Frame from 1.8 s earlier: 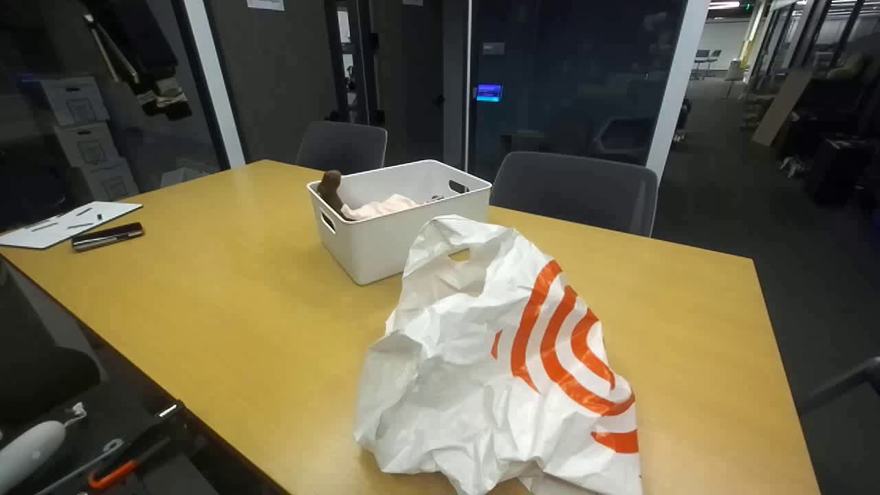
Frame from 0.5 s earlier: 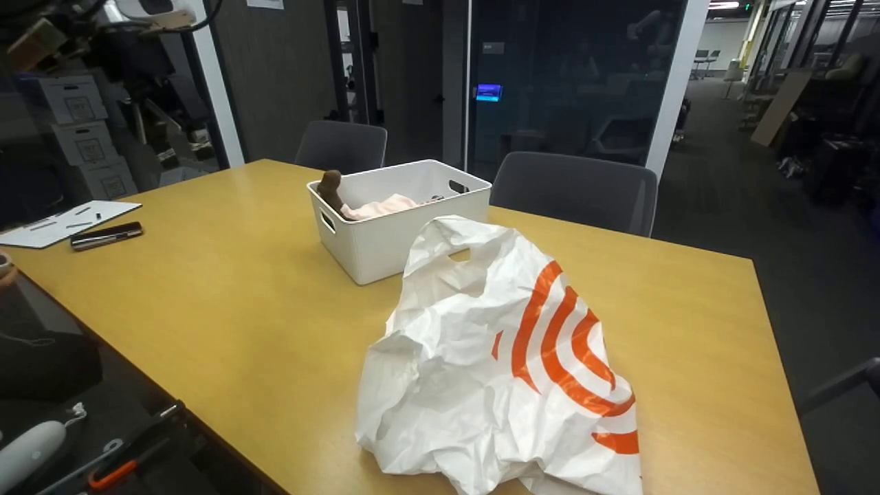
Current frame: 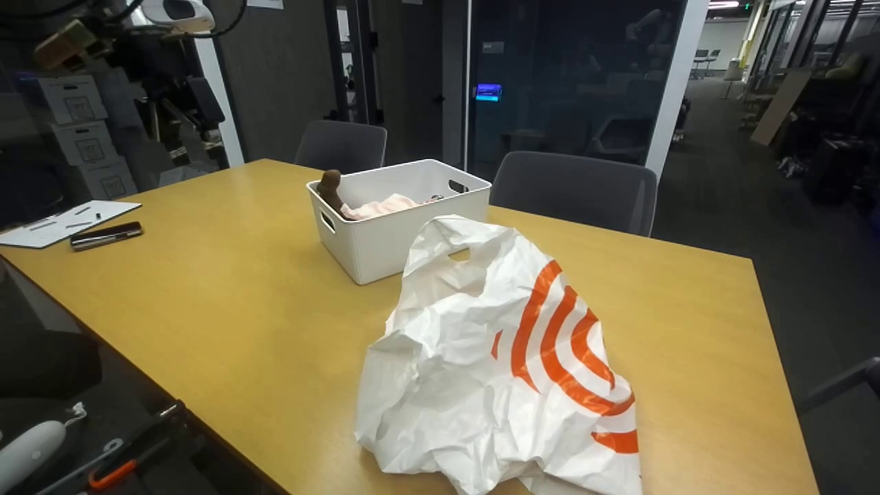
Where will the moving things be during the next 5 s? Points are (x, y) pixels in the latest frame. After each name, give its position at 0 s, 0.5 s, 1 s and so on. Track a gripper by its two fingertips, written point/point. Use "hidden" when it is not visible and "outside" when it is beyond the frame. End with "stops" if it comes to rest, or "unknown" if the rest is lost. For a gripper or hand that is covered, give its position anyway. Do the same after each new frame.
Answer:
gripper: (219, 156)/(186, 163) (234, 155)/(199, 165) (299, 144)/(261, 154) (308, 136)/(269, 145) (309, 137)/(270, 147) (336, 137)/(300, 149) (344, 149)/(308, 154) (344, 168)/(308, 171) (344, 169)/(308, 171) (345, 173)/(308, 175) (347, 179)/(310, 181)

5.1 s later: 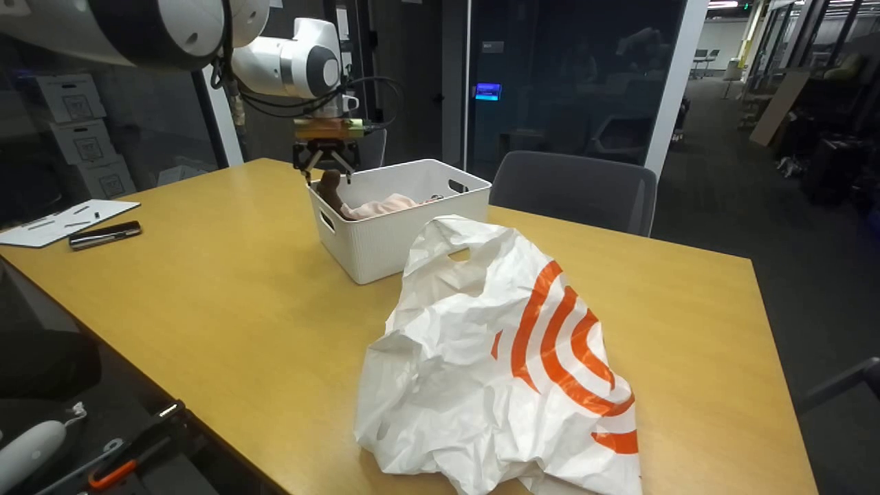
brown plush moose: (341, 206) (341, 205) (346, 179) (350, 151) (347, 123) (313, 114) (330, 147) (357, 189) (394, 224) (433, 240) (457, 265)
gripper: (349, 182)/(312, 184) (343, 184)/(324, 185) (344, 181)/(338, 181) (354, 132)/(349, 132) (338, 78)/(332, 79) (289, 60)/(286, 61) (318, 97)/(316, 98) (335, 134)/(337, 133) (381, 166)/(383, 166) (422, 185)/(422, 184) (450, 223)/(449, 222)

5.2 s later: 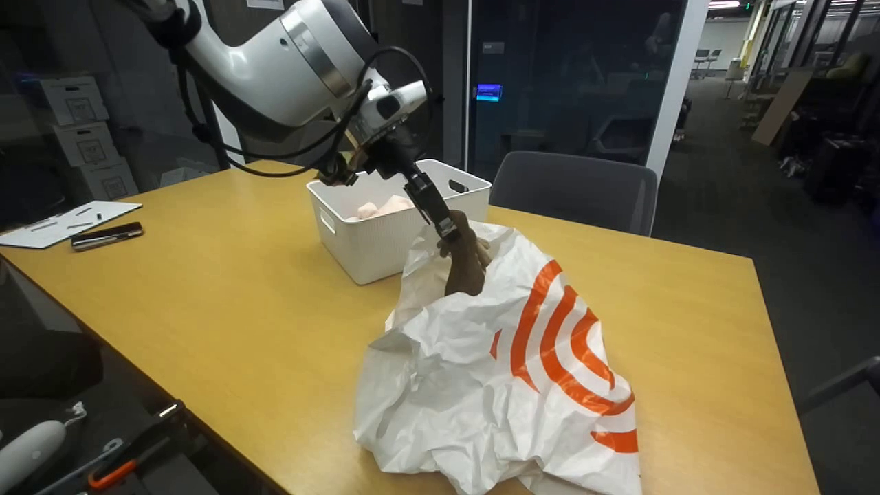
brown plush moose: (462, 278) (463, 297) stops
gripper: (456, 239)/(454, 238) (462, 269)/(460, 267) (473, 282)/(465, 278) (457, 251)/(439, 247) (409, 174)/(385, 181) (387, 121)/(358, 133) (391, 126)/(363, 138) (425, 134)/(394, 145) (432, 159)/(398, 164) (429, 185)/(394, 188) (425, 196)/(390, 199)

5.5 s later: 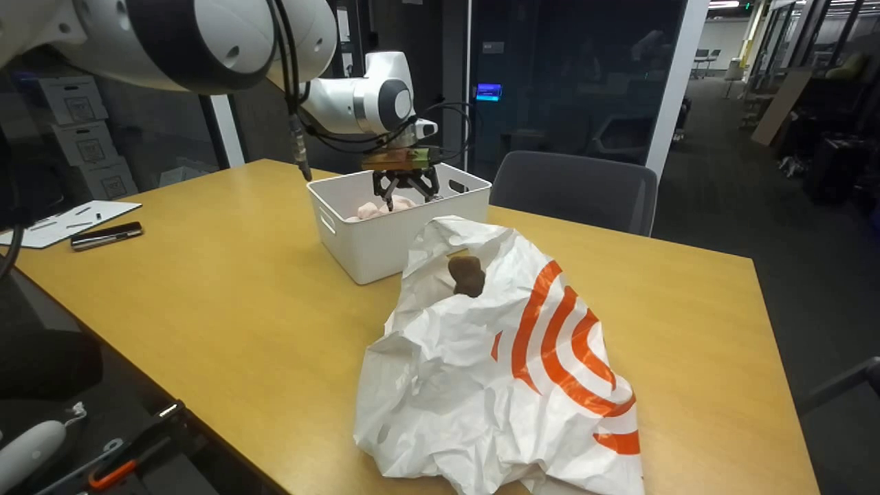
pink printed shirt: (392, 217) (392, 219) (392, 220) (393, 219) (408, 208) (419, 190) (421, 179) (403, 175) (359, 178) (305, 183) (305, 217)
gripper: (428, 209)/(393, 210) (436, 223)/(402, 222) (427, 234)/(409, 232) (421, 227)/(419, 227) (431, 189)/(428, 189) (435, 151)/(432, 151) (429, 130)/(426, 130) (402, 129)/(399, 130) (347, 126)/(345, 126) (275, 146)/(273, 147) (271, 199)/(269, 198)

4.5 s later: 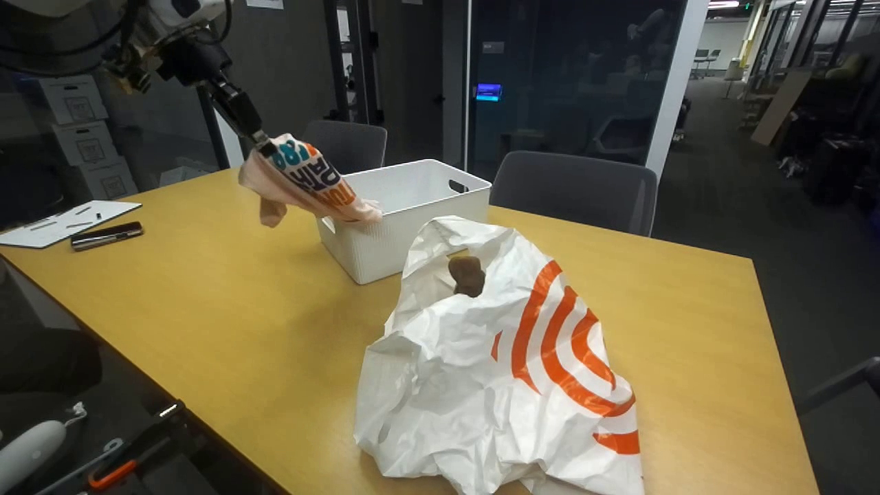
pink printed shirt: (301, 183) (305, 219) (318, 248) (327, 263) (327, 263) (327, 263) (327, 265) (326, 266) (325, 266) (324, 259) (323, 240)
gripper: (272, 150)/(271, 150) (272, 202)/(270, 201) (279, 241)/(269, 234) (282, 239)/(269, 231) (315, 250)/(286, 234) (334, 272)/(305, 256) (343, 293)/(313, 278) (335, 300)/(310, 287) (326, 293)/(319, 289) (324, 275)/(322, 273) (323, 228)/(321, 227)

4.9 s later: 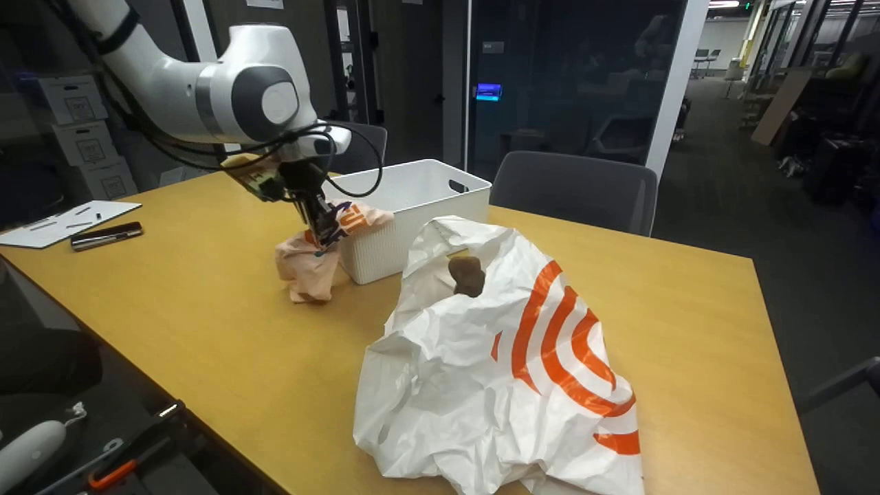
pink printed shirt: (323, 250) (322, 213) (316, 186) (359, 207) (413, 249) (432, 258) (423, 258) (420, 276) (429, 289) (436, 298) (440, 304)
gripper: (324, 241)/(321, 240) (321, 178)/(319, 176) (299, 131)/(297, 130) (330, 155)/(330, 153) (394, 194)/(395, 192) (415, 215)/(415, 214) (406, 206)/(405, 204) (410, 247)/(410, 244) (432, 270)/(433, 267) (450, 293)/(451, 290) (471, 314)/(472, 311)

